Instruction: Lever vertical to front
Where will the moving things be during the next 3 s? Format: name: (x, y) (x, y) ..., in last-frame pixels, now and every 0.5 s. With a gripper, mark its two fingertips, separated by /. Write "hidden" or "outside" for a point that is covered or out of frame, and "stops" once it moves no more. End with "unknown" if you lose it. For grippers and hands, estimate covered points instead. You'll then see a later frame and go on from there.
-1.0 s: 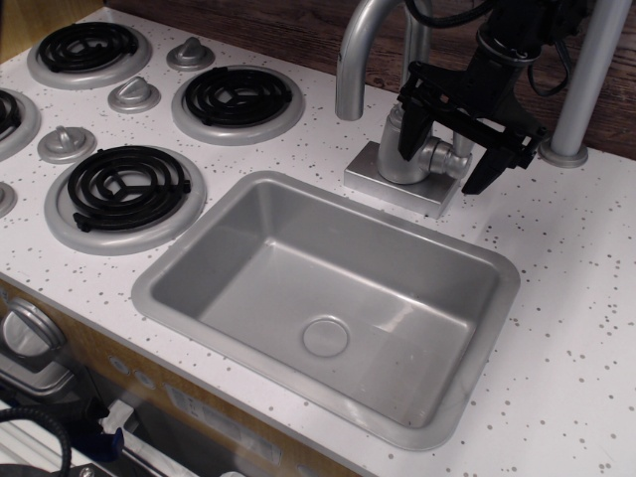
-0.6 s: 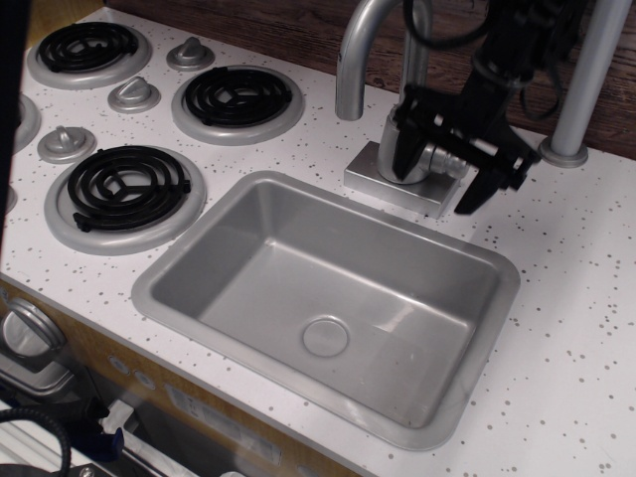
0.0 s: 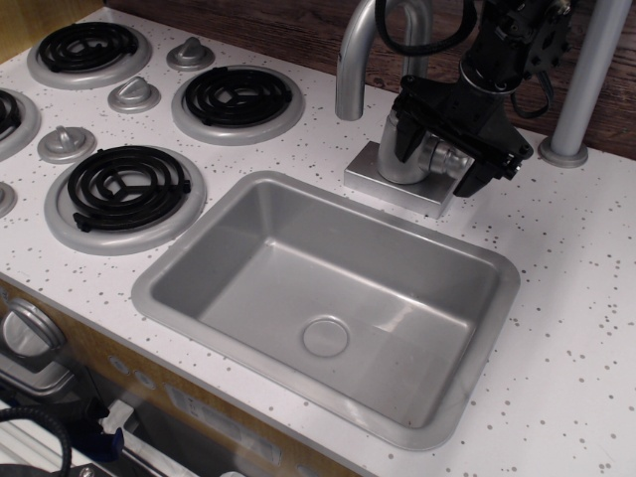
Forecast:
silver faucet lever: (464, 136) (464, 136) (464, 136) (461, 142) (455, 153) (445, 175) (441, 187)
black robot gripper: (401, 161)/(459, 196) (412, 136)/(469, 171) (422, 117)/(479, 154) (431, 136)/(468, 159) (424, 159)/(455, 177) (413, 199)/(444, 214) (408, 213)/(441, 228)

